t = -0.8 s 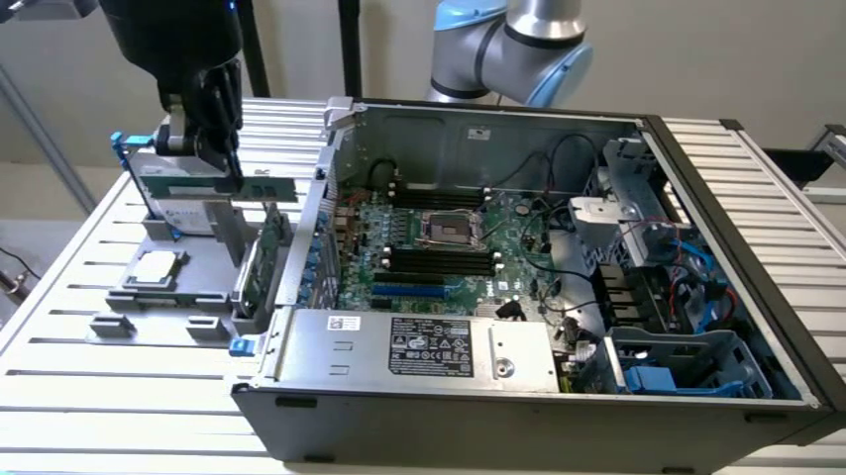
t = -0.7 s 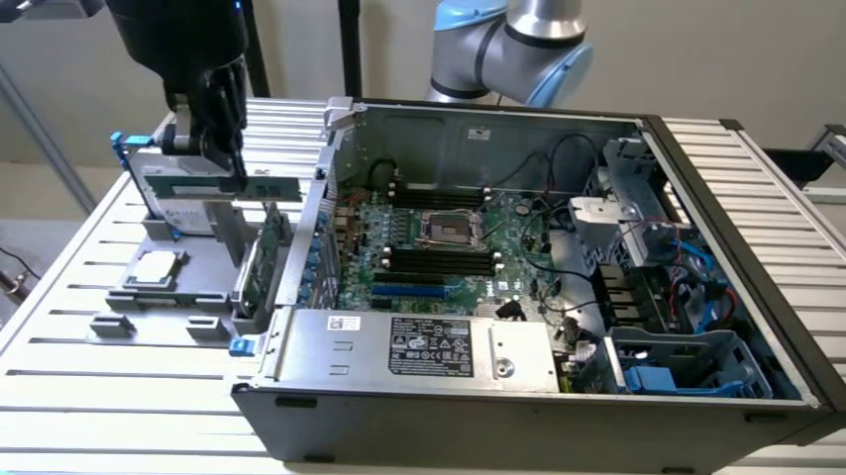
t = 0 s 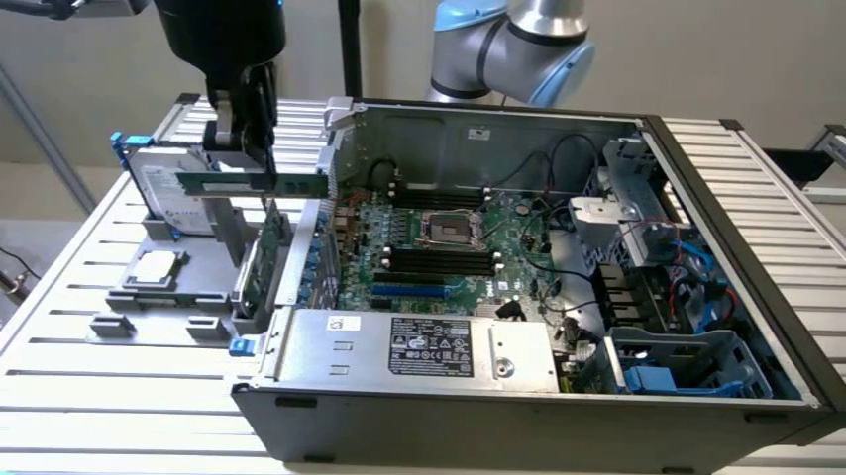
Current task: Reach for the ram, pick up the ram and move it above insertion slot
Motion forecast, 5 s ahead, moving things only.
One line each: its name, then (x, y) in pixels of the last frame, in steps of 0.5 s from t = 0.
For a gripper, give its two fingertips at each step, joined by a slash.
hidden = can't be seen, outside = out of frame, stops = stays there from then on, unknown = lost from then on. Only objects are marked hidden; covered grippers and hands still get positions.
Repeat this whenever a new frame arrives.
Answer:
green RAM module: (254, 185) (276, 183) (298, 182) (322, 181) (346, 180) (370, 179) (393, 178) (416, 177) (435, 175) (446, 168) (453, 160)
gripper: (268, 180)/(267, 183) (290, 179)/(289, 181) (312, 177)/(312, 180) (336, 176)/(335, 179) (358, 175)/(358, 178) (382, 174)/(382, 177) (405, 173)/(405, 176) (428, 172)/(429, 174) (446, 169)/(447, 171) (457, 162)/(458, 164) (463, 155)/(464, 157)

